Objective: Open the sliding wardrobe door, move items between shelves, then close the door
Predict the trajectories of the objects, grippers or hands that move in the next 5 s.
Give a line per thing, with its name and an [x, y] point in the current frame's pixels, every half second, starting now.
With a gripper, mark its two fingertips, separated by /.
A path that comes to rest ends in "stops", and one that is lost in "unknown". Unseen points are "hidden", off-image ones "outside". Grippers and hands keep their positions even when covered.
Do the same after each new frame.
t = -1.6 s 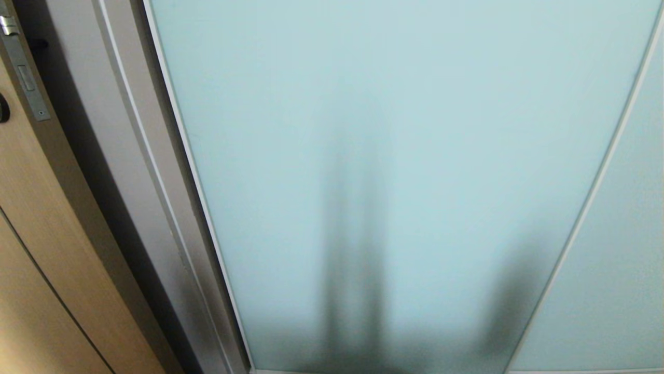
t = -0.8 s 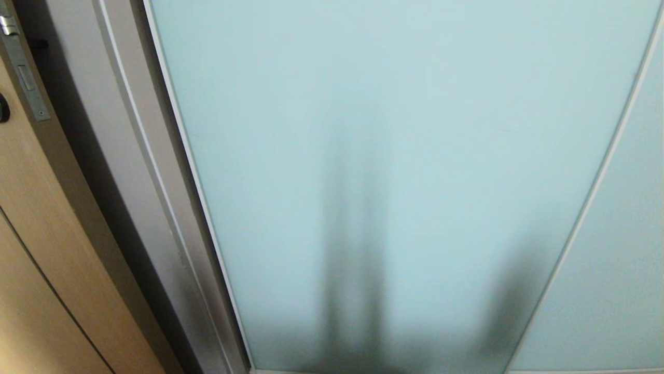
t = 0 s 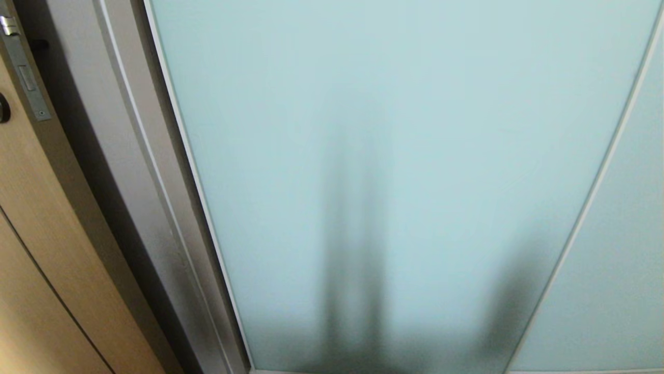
pale blue sliding wardrobe door: [400, 172] [400, 172] [400, 172] [400, 172] [400, 172] [400, 172] [400, 172] [404, 173] [407, 173] [412, 174] [437, 177]
robot's left gripper: outside outside [33, 131]/[34, 131] [90, 118]/[91, 118] [123, 128]/[125, 128] [138, 132]/[139, 132] [153, 133]/[154, 133] [175, 136]/[176, 136] [179, 134]/[180, 134] [193, 133]/[194, 133] [225, 141]/[226, 141]

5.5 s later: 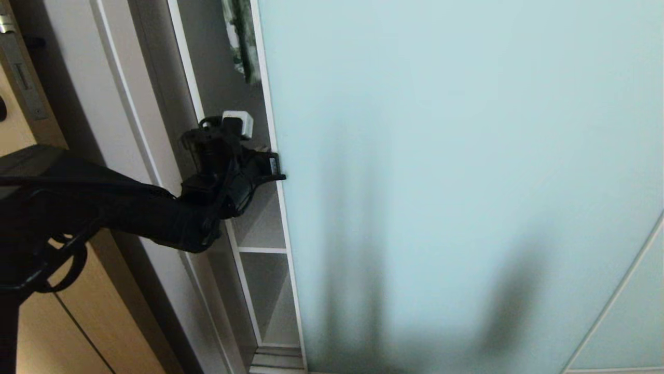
pale blue sliding wardrobe door: [463, 180] [485, 183] [504, 185] [525, 188] [547, 193] [569, 202] [589, 213] [610, 235] [619, 249] [621, 253] [622, 255]
robot's left gripper: [263, 147]/[263, 147] [305, 149]/[306, 149] [340, 155]/[340, 155] [380, 164]/[380, 164] [417, 173]/[417, 173] [371, 128]/[371, 129] [213, 92]/[214, 92] outside outside outside outside

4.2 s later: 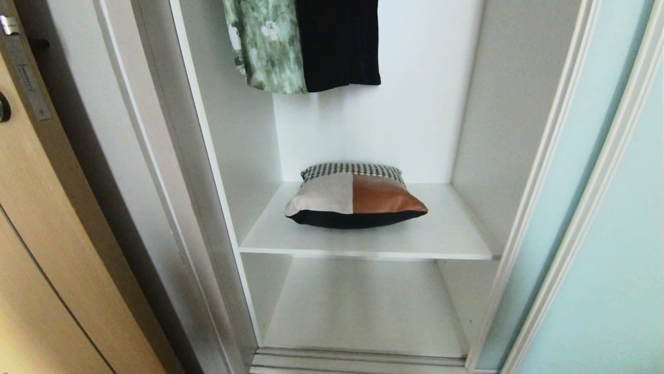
robot's left gripper: [4, 369]/[5, 369] outside outside stops
robot's right gripper: outside outside outside outside outside outside outside [511, 173]/[512, 173] [442, 196]/[443, 196] [411, 201]/[428, 206] [404, 196]/[428, 208]

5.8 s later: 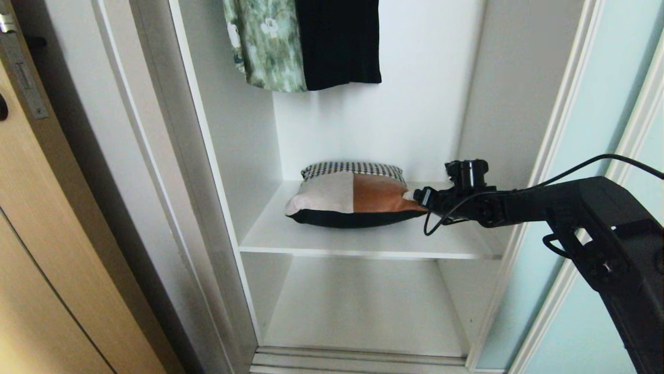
patchwork cushion: [355, 196] [355, 196] [354, 197] [358, 199] [372, 206] [381, 210] [382, 211] stops
robot's left gripper: outside outside outside outside outside outside [0, 336]/[2, 336] [181, 213]/[182, 213] [290, 203]/[311, 198] [301, 232]/[328, 224] [308, 212]/[334, 204]
robot's right gripper: [403, 190]/[427, 204] [400, 191]/[423, 207] [405, 197]/[415, 204] [415, 208]/[417, 210] [441, 212]/[442, 214] [451, 218]/[453, 219] [452, 216]/[453, 217] [451, 213]/[453, 214] [453, 212]/[455, 214] [451, 218]/[452, 219] [452, 220]/[454, 221]

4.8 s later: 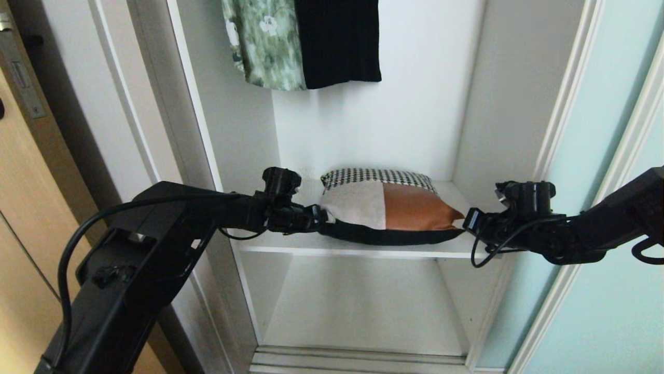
patchwork cushion: [385, 209] [387, 209] [385, 210] [385, 210] [385, 211] [385, 212] [384, 218] [388, 238] [395, 261] [408, 287] [420, 313]
robot's left gripper: [303, 223]/[330, 215] [309, 208]/[336, 201] [308, 209]/[335, 201] [309, 217]/[335, 209] [311, 215]/[323, 211] [314, 214]/[315, 214] [307, 213]/[308, 213] [306, 218]/[307, 218] [297, 225]/[298, 224] [277, 241]/[278, 241] [271, 256]/[272, 256]
robot's right gripper: [452, 219]/[454, 220] [451, 221]/[453, 222] [453, 221]/[455, 222] [454, 220]/[456, 222] [454, 221]/[456, 222] [455, 222]/[457, 223] [459, 220]/[461, 221] [473, 234]/[474, 235] [493, 254]/[494, 255] [539, 268]/[540, 269] [570, 283]/[571, 284]

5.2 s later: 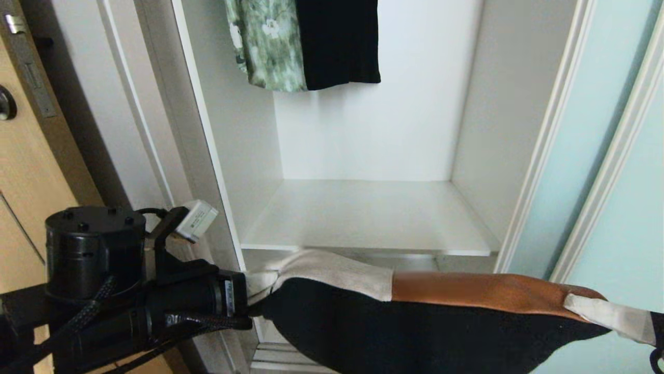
pale blue sliding wardrobe door: [619, 251] [607, 220] [595, 191] [591, 180] [595, 178] [599, 178] [604, 179] [609, 182] [611, 187] stops
patchwork cushion: [425, 323] [423, 327] [420, 331] [417, 335] [418, 327] [417, 327] [417, 323] [417, 321] [416, 318] stops
robot's right gripper: [569, 286]/[570, 287] [555, 293]/[556, 293] [555, 300]/[556, 301] [554, 307]/[554, 308] [551, 314]/[552, 314] [548, 315]/[549, 315] [545, 315]/[546, 315] [544, 314]/[545, 314] stops

